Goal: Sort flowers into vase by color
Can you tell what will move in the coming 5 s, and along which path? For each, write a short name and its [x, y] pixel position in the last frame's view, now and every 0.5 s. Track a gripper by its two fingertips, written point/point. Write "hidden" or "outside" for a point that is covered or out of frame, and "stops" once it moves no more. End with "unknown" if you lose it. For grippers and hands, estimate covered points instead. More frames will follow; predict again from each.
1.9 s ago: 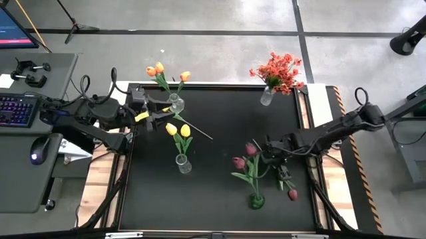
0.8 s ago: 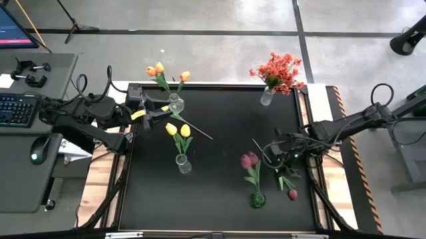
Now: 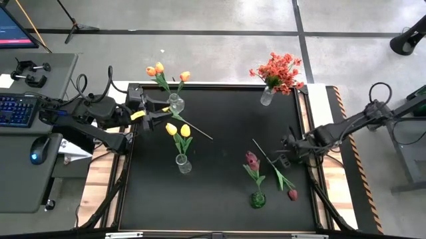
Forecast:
dark red tulip: [277, 173] [277, 173] [277, 173] [277, 173] [282, 172] [286, 171] [286, 171] [283, 164] [276, 146] [268, 128] [245, 99]
left gripper: [171, 104]/[173, 114] [171, 104]/[173, 114] [171, 104]/[173, 114] [172, 104]/[174, 115] [172, 104]/[174, 115] [172, 104]/[174, 115] [172, 104]/[174, 115] [175, 104]/[177, 115] [183, 103]/[184, 114] [190, 102]/[192, 114] [218, 115]/[216, 125]
right gripper: [281, 141]/[287, 157] [281, 150]/[291, 163] [278, 156]/[290, 167] [273, 160]/[286, 168] [277, 163]/[285, 167] [282, 164]/[285, 165] [282, 163]/[285, 164] [280, 157]/[282, 159] [274, 142]/[275, 144] [268, 127]/[268, 129] [243, 101]/[244, 103]

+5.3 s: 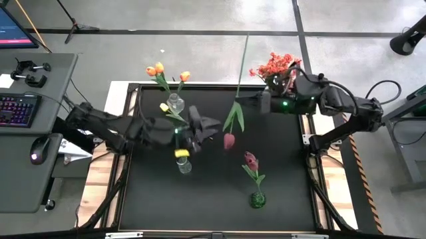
dark red tulip: [237, 98] [228, 112] [224, 112] [220, 113] [219, 115] [207, 113] [205, 111] [210, 111] [210, 108] [222, 97] [252, 95]
left gripper: [221, 122]/[218, 131] [223, 116]/[220, 120] [224, 117]/[221, 120] [224, 117]/[223, 120] [223, 117]/[223, 119] [213, 116]/[213, 118] [212, 113]/[212, 115] [217, 113]/[217, 114] [218, 112]/[217, 114] [211, 109]/[211, 117] [199, 108]/[198, 121]
right gripper: [234, 99]/[235, 101] [224, 112]/[225, 114] [221, 112]/[222, 114] [218, 112]/[218, 114] [221, 109]/[223, 114] [233, 112]/[235, 121] [226, 118]/[229, 131] [214, 117]/[216, 131] [210, 114]/[211, 121] [222, 104]/[223, 106] [252, 103]/[252, 105]

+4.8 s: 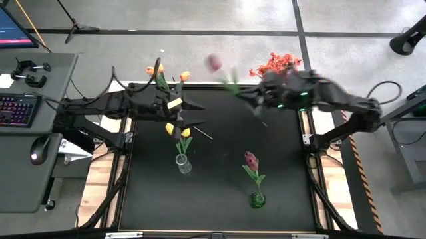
dark red tulip: [235, 88] [277, 105] [283, 159] [275, 167] [279, 173] [259, 200] [283, 189] [280, 187] [270, 187] [260, 188] [253, 182]
left gripper: [206, 108]/[206, 121] [188, 107]/[187, 119] [182, 102]/[181, 114] [179, 97]/[178, 108] [177, 94]/[177, 105] [177, 95]/[177, 106] [177, 100]/[176, 111] stops
right gripper: [235, 94]/[236, 96] [278, 115]/[278, 117] [284, 165]/[284, 167] [274, 171]/[274, 173] [280, 179]/[280, 181] [272, 196]/[272, 198] [283, 189]/[283, 191] [278, 188]/[278, 190] [269, 190]/[270, 192] [260, 191]/[261, 193] [263, 181]/[264, 193]

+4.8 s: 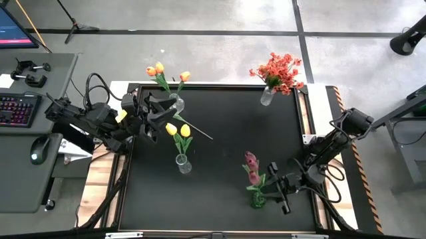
dark red tulip: [256, 185] [248, 177] [245, 177] [245, 177] [245, 177] [248, 175] [250, 173] [246, 174] [242, 175] stops
left gripper: [177, 100]/[177, 110] [178, 98]/[178, 110] [180, 104]/[181, 116] [202, 160]/[202, 165] [230, 200]/[229, 202] [239, 188]/[238, 190] [248, 176]/[248, 178] [239, 186]/[239, 188] [230, 195]/[230, 197] [232, 186]/[234, 193] [233, 178]/[239, 189]
right gripper: [258, 187]/[260, 196] [269, 173]/[270, 190] [280, 171]/[280, 189] [285, 159]/[282, 171] [287, 153]/[286, 156] [285, 152]/[284, 155] stops

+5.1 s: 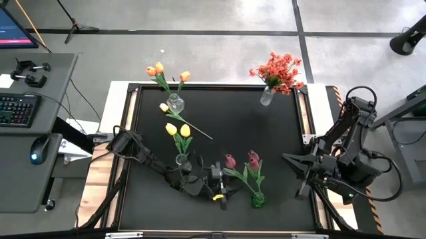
dark red tulip: [241, 175] [241, 176] [254, 184] [259, 185] [258, 183] [255, 178] [255, 176] [257, 182] [255, 183] [253, 185] [248, 188]
left gripper: [234, 176]/[240, 189] [236, 175]/[242, 182] [251, 186]/[253, 189] [258, 187]/[258, 189] [258, 183]/[258, 190] [253, 173]/[253, 188] [251, 168]/[249, 186] [253, 175]/[249, 195] [249, 178]/[243, 199] [246, 179]/[240, 200] [242, 178]/[237, 199]
right gripper: [282, 153]/[282, 156] [282, 153]/[282, 156] [282, 154]/[282, 157] [281, 154]/[281, 157] [281, 154]/[280, 157] [281, 154]/[280, 156] [281, 153]/[280, 156] [281, 153]/[280, 156] [280, 154]/[280, 157] [274, 161]/[274, 168] [262, 174]/[261, 188]

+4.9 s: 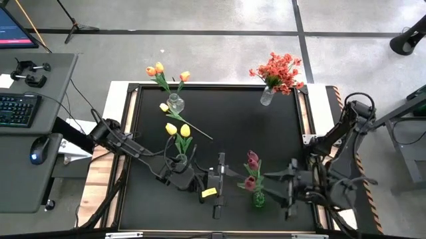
dark red tulip: [252, 186] [232, 198] [216, 208] [216, 208] [216, 208] [216, 208] [216, 208] [216, 208] [215, 208] [211, 208] [206, 205]
left gripper: [246, 178]/[240, 199] [227, 179]/[223, 198] [202, 185]/[198, 202] [217, 198]/[214, 212] [219, 203]/[216, 216] [199, 206]/[196, 220] [194, 203]/[190, 218] [194, 202]/[191, 217] [194, 202]/[190, 217] [191, 197]/[185, 215] [182, 189]/[176, 209]
right gripper: [263, 175]/[262, 189] [257, 173]/[256, 187] [254, 171]/[253, 187] [269, 162]/[266, 177] [268, 164]/[267, 180] [237, 193]/[241, 209] [221, 204]/[226, 219] [218, 204]/[223, 216] [216, 203]/[220, 212] [212, 205]/[214, 210] [206, 204]/[207, 206]

